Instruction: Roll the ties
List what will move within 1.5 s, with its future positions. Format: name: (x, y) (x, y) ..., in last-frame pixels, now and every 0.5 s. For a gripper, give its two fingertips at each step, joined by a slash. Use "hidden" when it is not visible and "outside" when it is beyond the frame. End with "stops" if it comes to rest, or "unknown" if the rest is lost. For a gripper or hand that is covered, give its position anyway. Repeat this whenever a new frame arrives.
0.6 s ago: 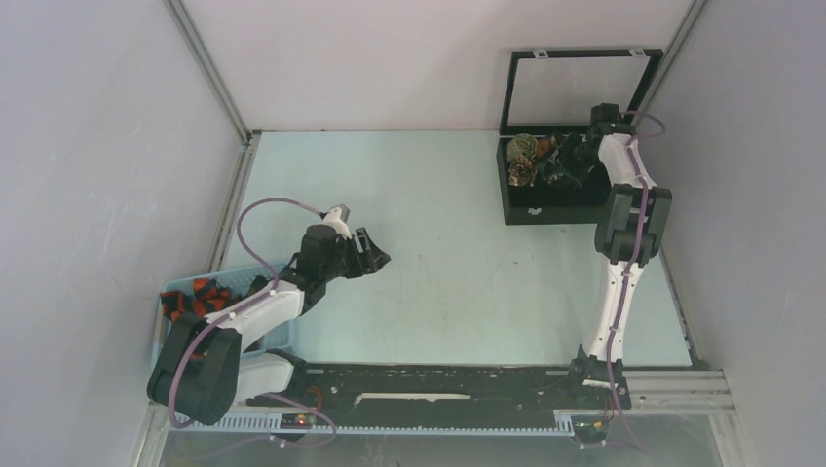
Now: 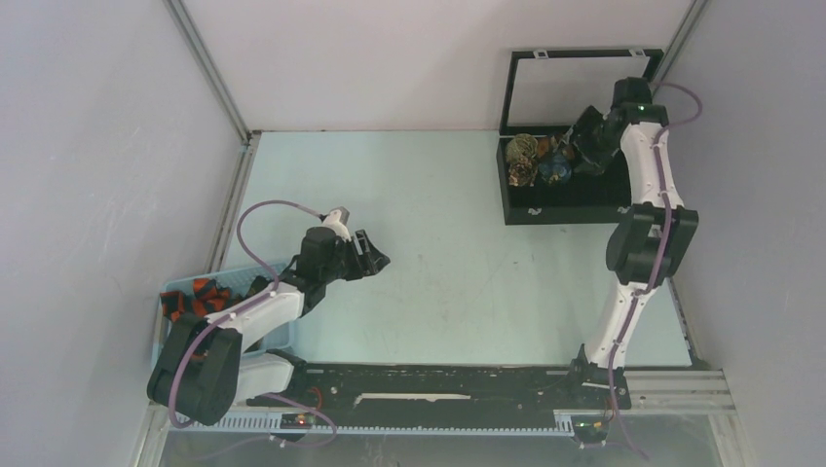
robot's right gripper: (556, 151)/(575, 168) (525, 154)/(562, 160) (499, 233)/(533, 230) (489, 252)/(522, 244)

